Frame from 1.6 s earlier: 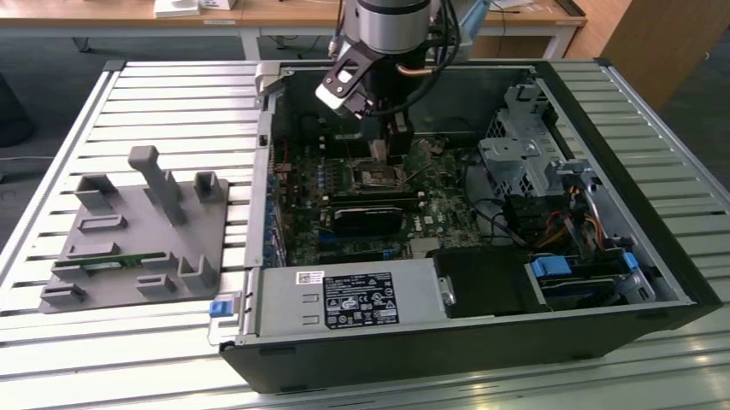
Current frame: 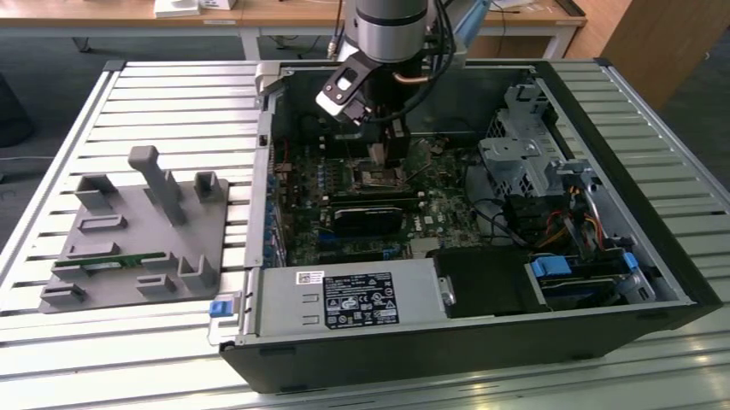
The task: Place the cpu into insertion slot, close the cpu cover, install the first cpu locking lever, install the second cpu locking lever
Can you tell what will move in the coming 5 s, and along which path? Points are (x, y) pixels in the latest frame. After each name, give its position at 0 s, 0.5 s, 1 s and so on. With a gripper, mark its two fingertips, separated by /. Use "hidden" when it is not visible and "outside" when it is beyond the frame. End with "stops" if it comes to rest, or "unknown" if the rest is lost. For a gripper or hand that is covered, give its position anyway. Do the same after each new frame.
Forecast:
gripper: (390, 174)/(384, 153) (389, 175)/(384, 155) (389, 177)/(384, 156) (389, 178)/(384, 157) (389, 180)/(384, 159) (388, 181)/(383, 161) (388, 183)/(383, 163) (386, 184)/(382, 164) (384, 186)/(381, 166) stops

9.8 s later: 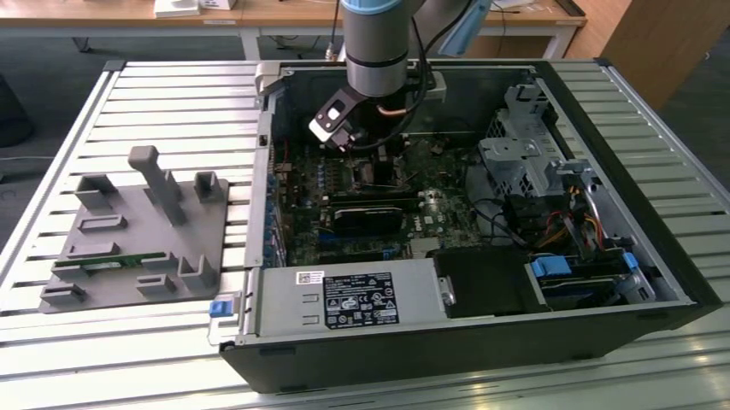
gripper: (379, 193)/(375, 170) (378, 192)/(375, 169) (378, 192)/(375, 169) (379, 189)/(375, 166) (379, 186)/(376, 167) (378, 181)/(376, 170) (377, 176)/(377, 175) stops

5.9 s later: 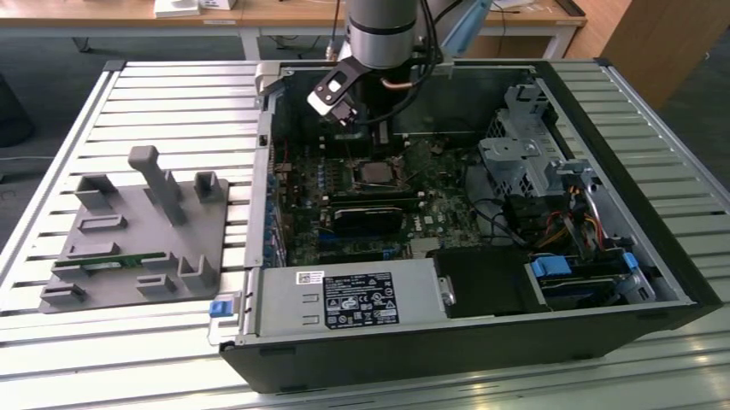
gripper: (376, 166)/(376, 166) (377, 161)/(377, 161) (377, 153)/(377, 153) (378, 147)/(378, 146) (379, 152)/(379, 151) (384, 155)/(384, 155) (396, 155)/(396, 155) (399, 156)/(399, 155) (403, 155)/(403, 155) (406, 154)/(406, 154) (409, 154)/(409, 154)

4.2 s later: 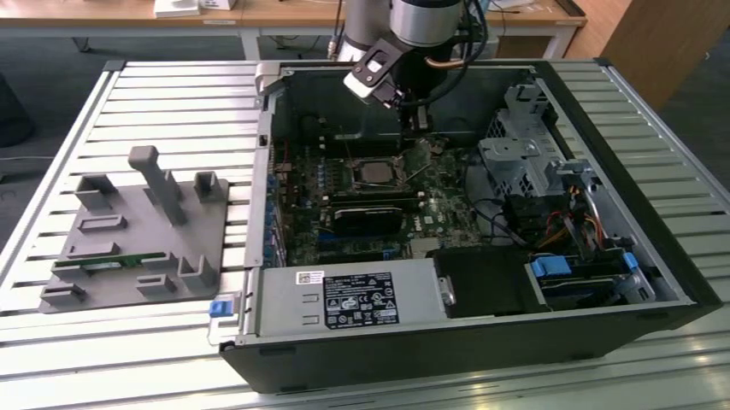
gripper: (404, 155)/(404, 154) (407, 154)/(407, 154) (411, 154)/(411, 153) (413, 152)/(413, 152) (416, 152)/(416, 152) (421, 152)/(421, 152) (426, 153)/(426, 152) (431, 153)/(431, 152) (434, 152)/(434, 151) stops

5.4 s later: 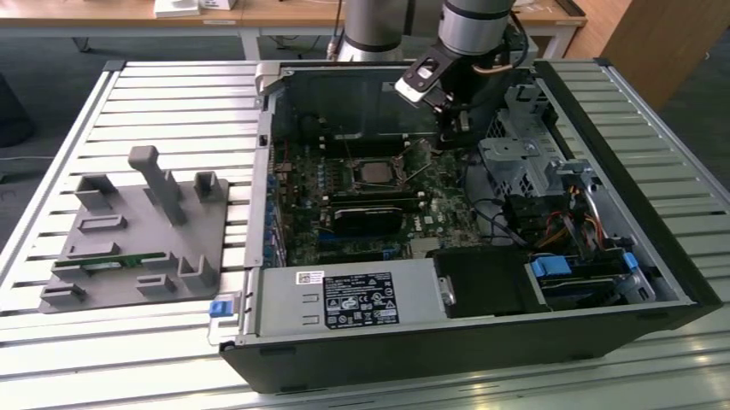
metal CPU locking lever: (417, 172) (417, 171) (415, 170) (413, 169) (410, 167) (408, 166) stops
gripper: (439, 155)/(439, 155) (437, 157)/(437, 157) (430, 158)/(430, 158) (425, 159)/(424, 158) (420, 159)/(419, 159) (415, 160)/(415, 160) (413, 160)/(413, 160) stops

